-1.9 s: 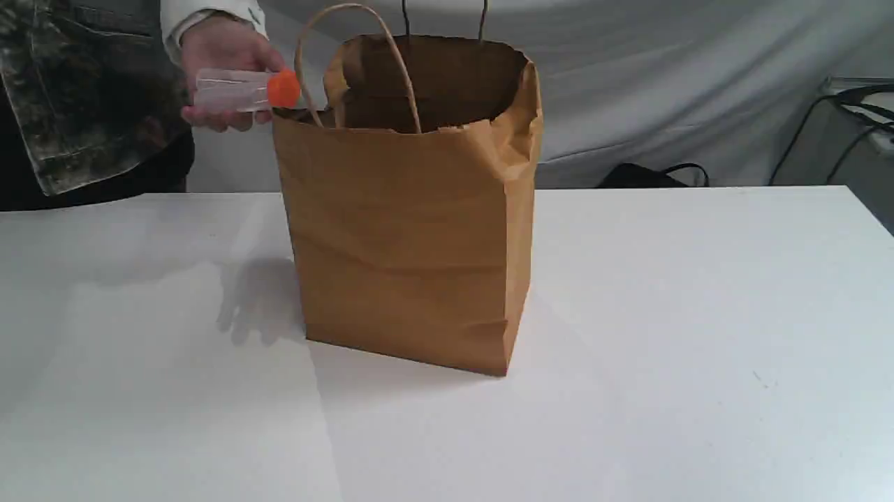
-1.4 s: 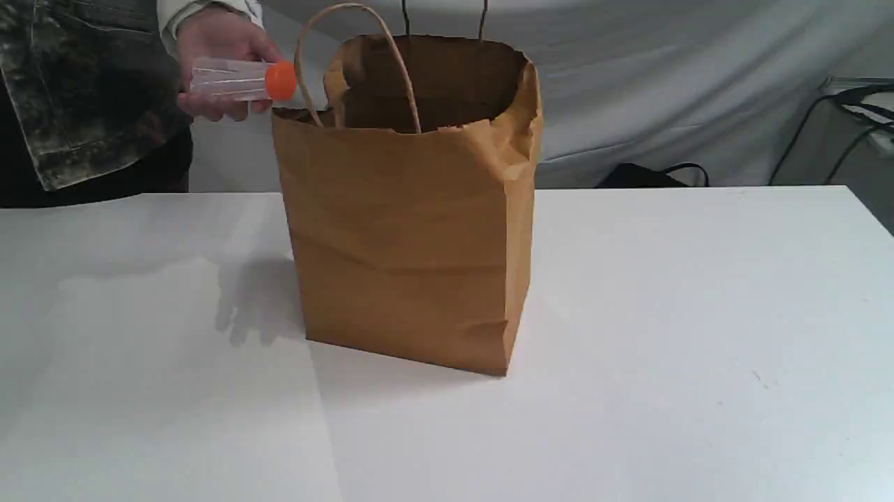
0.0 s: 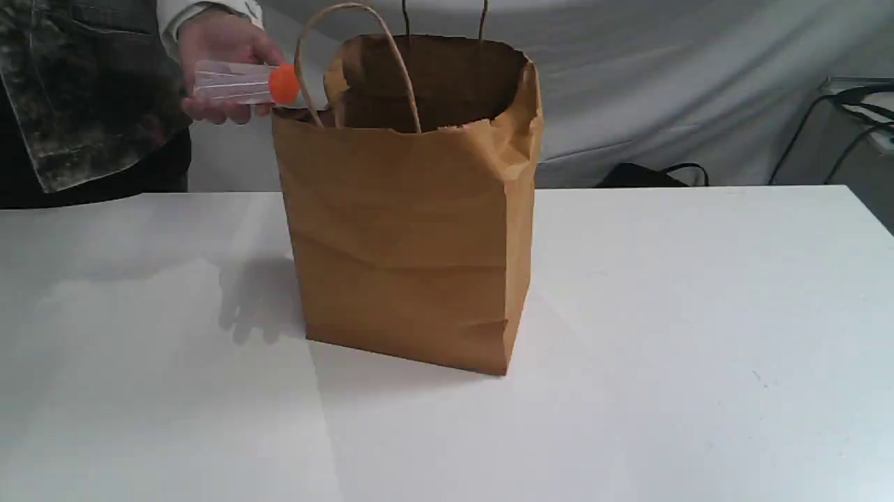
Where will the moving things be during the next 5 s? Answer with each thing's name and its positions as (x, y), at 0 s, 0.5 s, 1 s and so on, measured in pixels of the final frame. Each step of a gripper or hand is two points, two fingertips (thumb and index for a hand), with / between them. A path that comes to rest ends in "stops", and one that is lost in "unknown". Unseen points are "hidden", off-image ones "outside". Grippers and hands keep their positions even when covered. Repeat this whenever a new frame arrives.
left gripper: outside outside outside outside (371, 21)/(359, 23) (385, 41)/(374, 51) (383, 56)/(373, 71) (386, 51)/(359, 79) (387, 54)/(356, 81) (385, 59)/(361, 79) (380, 63)/(366, 76)

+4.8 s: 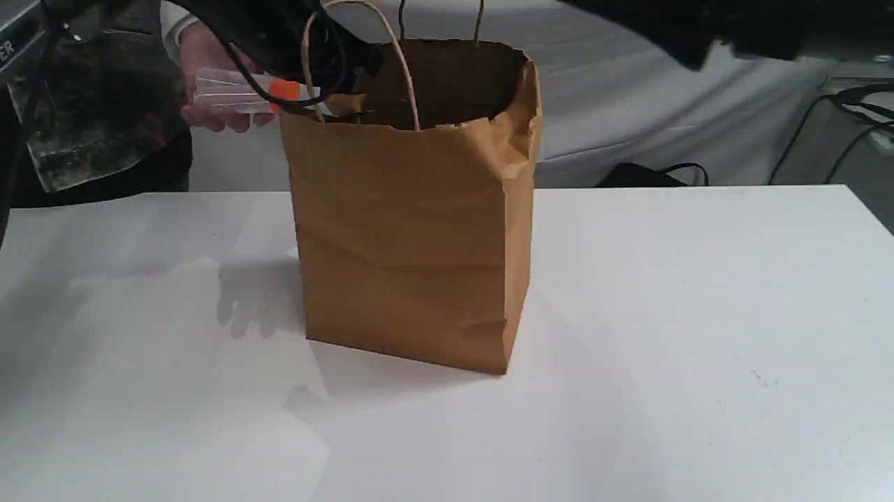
brown paper bag with handles: (411, 211) (409, 211) (409, 209) (409, 208) (398, 207) (372, 206) (356, 220) (358, 224) (355, 227) (386, 259) (415, 235)
clear tube with orange cap: (247, 92) (247, 92) (247, 92) (247, 92) (247, 92) (247, 92) hidden hidden hidden hidden (330, 1)
left gripper: (381, 63)/(366, 77) (377, 63)/(366, 75) (377, 64)/(366, 75) (376, 64)/(366, 75) (366, 58)/(357, 73) (342, 42)/(334, 59) (328, 82)/(320, 99) (321, 89)/(311, 107) (317, 79)/(308, 96) (288, 80)/(279, 103) (298, 32)/(286, 81)
right gripper: (562, 1)/(584, 0) (366, 96)/(391, 54) (354, 78)/(387, 39) (355, 63)/(400, 27) (384, 62)/(419, 33) (369, 93)/(380, 82) outside (349, 105)/(358, 93) (342, 125)/(351, 113) (337, 37)/(336, 22) (371, 0)/(374, 0)

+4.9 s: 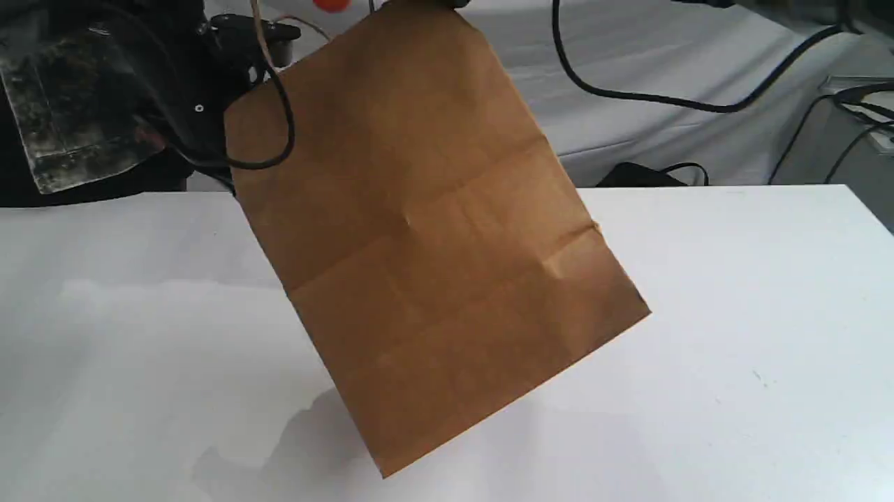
brown paper bag with handles: (418, 233) (404, 245) (343, 228) (338, 210) (341, 214) stops
left gripper: (299, 31)/(286, 81) (297, 35)/(285, 83) (303, 43)/(293, 66) (301, 45)/(291, 62) (285, 35)/(262, 67) outside outside outside outside outside outside
right gripper: (380, 0)/(383, 0) (336, 0)/(341, 0) (315, 21)/(317, 9) (345, 86)/(353, 74) (341, 97)/(367, 64) (363, 34)/(393, 15) outside outside outside outside outside
hand on the right: outside (374, 28)/(349, 59) outside (197, 165)/(182, 184) (210, 128)/(194, 143) (234, 78)/(219, 93) (256, 58)/(243, 73) (271, 54)/(260, 68) (293, 51)/(278, 67) (344, 55)/(332, 73) (395, 66)/(388, 84)
hand on the left: outside outside outside outside outside (10, 96)/(20, 109) (6, 102)/(18, 112) (26, 99)/(36, 110) (36, 95)/(48, 107) (80, 86)/(93, 97) (134, 72)/(143, 88)

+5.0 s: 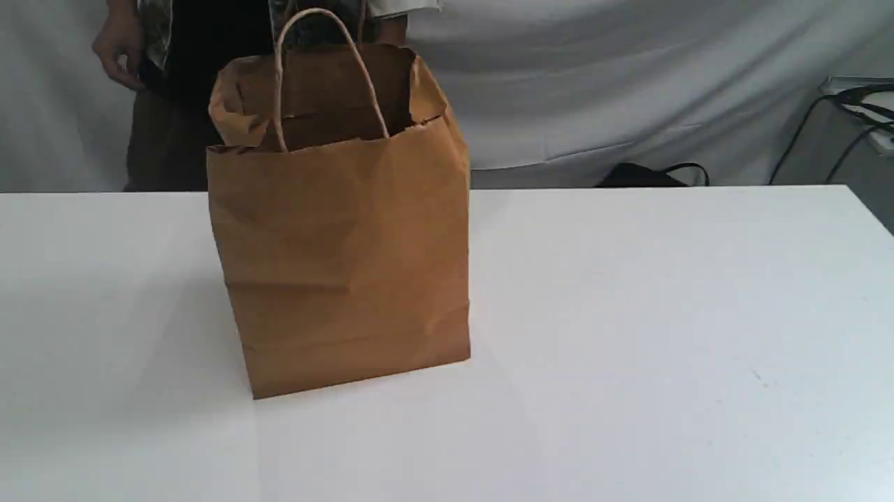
hand on the right: (395, 66)/(388, 84) (401, 74)/(394, 93) (418, 74)/(415, 95) (412, 73)/(407, 94) (406, 73)/(400, 94) (405, 73)/(398, 94) (407, 74)/(400, 95) (404, 74)/(397, 95) (394, 74)/(387, 95) (374, 74)/(367, 95) (325, 75)/(321, 97)
hand on the left: (134, 72)/(143, 88) (155, 72)/(162, 86) (165, 70)/(170, 85) (160, 71)/(167, 86) (156, 72)/(164, 86) (156, 72)/(165, 86) (155, 72)/(164, 86) (154, 74)/(164, 88) (142, 79)/(151, 94) (123, 91)/(131, 106) (82, 123)/(93, 136)

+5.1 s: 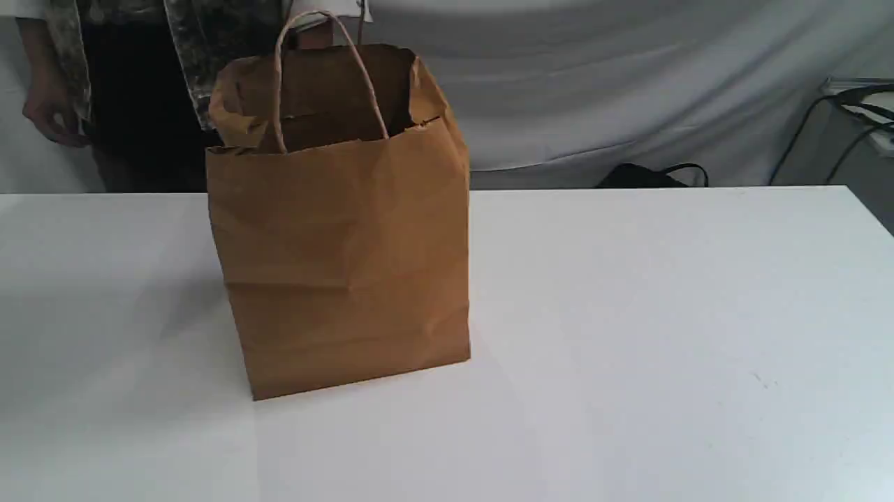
hand on the right: (316, 75)/(313, 98) (285, 82)/(285, 106) (281, 88)/(283, 112) (284, 90)/(285, 114) (288, 92)/(289, 115) (299, 93)/(299, 117) (285, 99)/(286, 123) (286, 99)/(288, 123) (289, 96)/(291, 120) (294, 93)/(295, 117) (301, 89)/(302, 113)
hand on the left: (74, 130)/(87, 142) (59, 128)/(70, 141) (51, 129)/(62, 144) (48, 128)/(60, 143) (48, 126)/(59, 140) (49, 121)/(60, 135) (46, 116)/(54, 131) (49, 123)/(60, 138) (52, 126)/(63, 140) (54, 129)/(65, 143) (47, 132)/(50, 147)

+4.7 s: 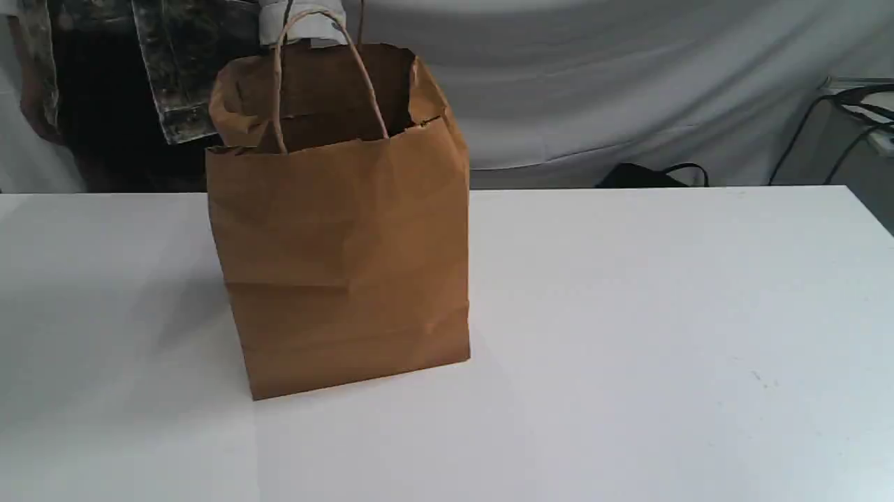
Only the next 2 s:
hand on the right: (296, 92)/(298, 116) (304, 87)/(305, 111) (310, 83)/(311, 107) (309, 79)/(310, 102) (308, 74)/(309, 98)
hand on the left: (54, 130)/(66, 144) (42, 134)/(40, 150) (37, 137)/(26, 155) (59, 140)/(56, 158) (81, 143)/(86, 161)

